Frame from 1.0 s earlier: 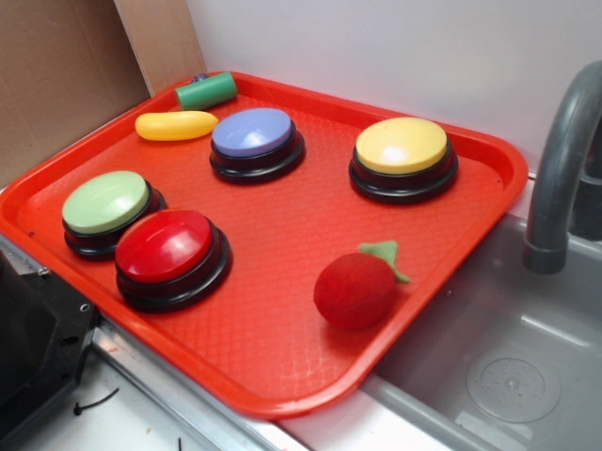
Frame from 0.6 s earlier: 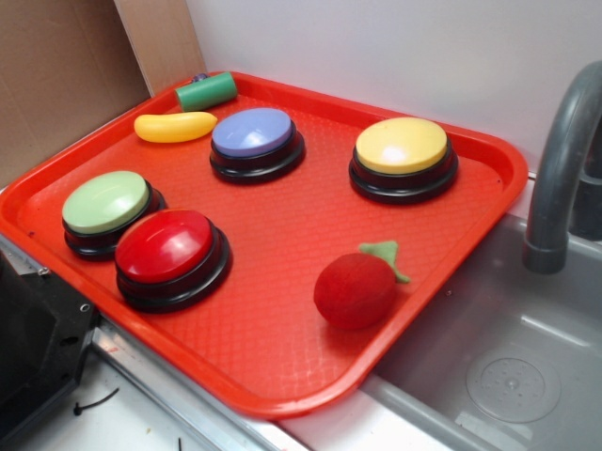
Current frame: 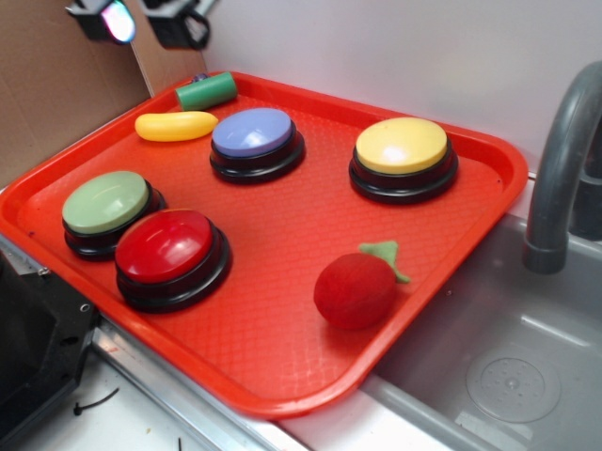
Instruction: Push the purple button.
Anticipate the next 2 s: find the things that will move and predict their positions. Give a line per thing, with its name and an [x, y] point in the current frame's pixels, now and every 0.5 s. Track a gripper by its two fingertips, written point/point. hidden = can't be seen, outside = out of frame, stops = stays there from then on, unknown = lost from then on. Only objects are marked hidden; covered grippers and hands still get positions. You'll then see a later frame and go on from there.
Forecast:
robot's right gripper: [144, 46]/[203, 51] [209, 100]/[257, 120] [233, 116]/[278, 137] [214, 132]/[257, 154] [190, 93]/[234, 110]

